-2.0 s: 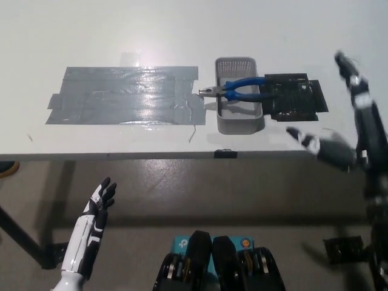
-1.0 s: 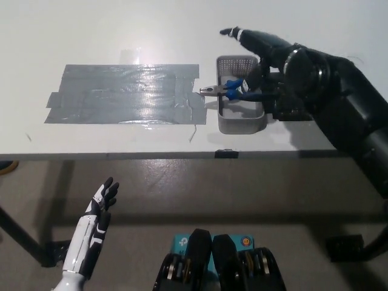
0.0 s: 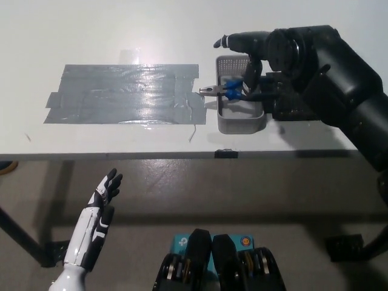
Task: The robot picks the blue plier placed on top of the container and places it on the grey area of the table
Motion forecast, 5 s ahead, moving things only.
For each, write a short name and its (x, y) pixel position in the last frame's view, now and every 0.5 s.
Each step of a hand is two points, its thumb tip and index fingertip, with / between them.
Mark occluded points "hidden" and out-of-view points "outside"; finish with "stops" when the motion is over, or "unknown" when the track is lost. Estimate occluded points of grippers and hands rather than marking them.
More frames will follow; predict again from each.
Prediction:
left robot hand: (112, 206)/(115, 169) (113, 206)/(116, 169) (114, 206)/(118, 168) (115, 206)/(119, 168) (117, 206)/(120, 167) (119, 207)/(121, 166) (124, 208)/(123, 166) (129, 209)/(125, 166) (132, 210)/(128, 167) (139, 212)/(133, 168) (145, 214)/(137, 169)
right robot hand: (244, 97)/(214, 46) (255, 103)/(231, 56) (254, 112)/(232, 67) (249, 119)/(228, 73) (248, 119)/(229, 71) (247, 110)/(229, 61) (245, 97)/(228, 47) (245, 100)/(228, 51) (245, 112)/(228, 68) (243, 116)/(228, 74) (237, 111)/(227, 71)

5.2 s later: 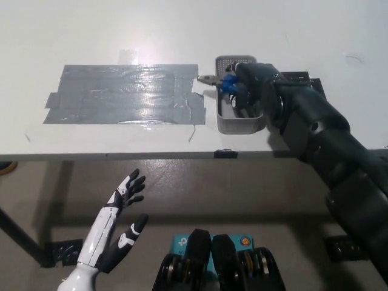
blue-handled pliers: (236, 85) (244, 56) (227, 5) (160, 24) (133, 62) (154, 106) (155, 109) stops
left robot hand: (146, 214)/(138, 169) (150, 195)/(142, 149) (149, 194)/(142, 147) (154, 198)/(147, 151) (159, 204)/(150, 155) (165, 204)/(155, 155) (165, 199)/(155, 150) (161, 190)/(154, 143) (152, 188)/(153, 146) (147, 186)/(147, 146) (134, 190)/(134, 152)
right robot hand: (235, 109)/(227, 69) (245, 82)/(238, 44) (234, 26)/(228, 3) (169, 47)/(158, 12) (143, 83)/(135, 52) (170, 110)/(156, 62) (198, 71)/(185, 34) (227, 35)/(220, 10) (221, 136)/(229, 62) (242, 201)/(261, 131) (254, 223)/(278, 156)

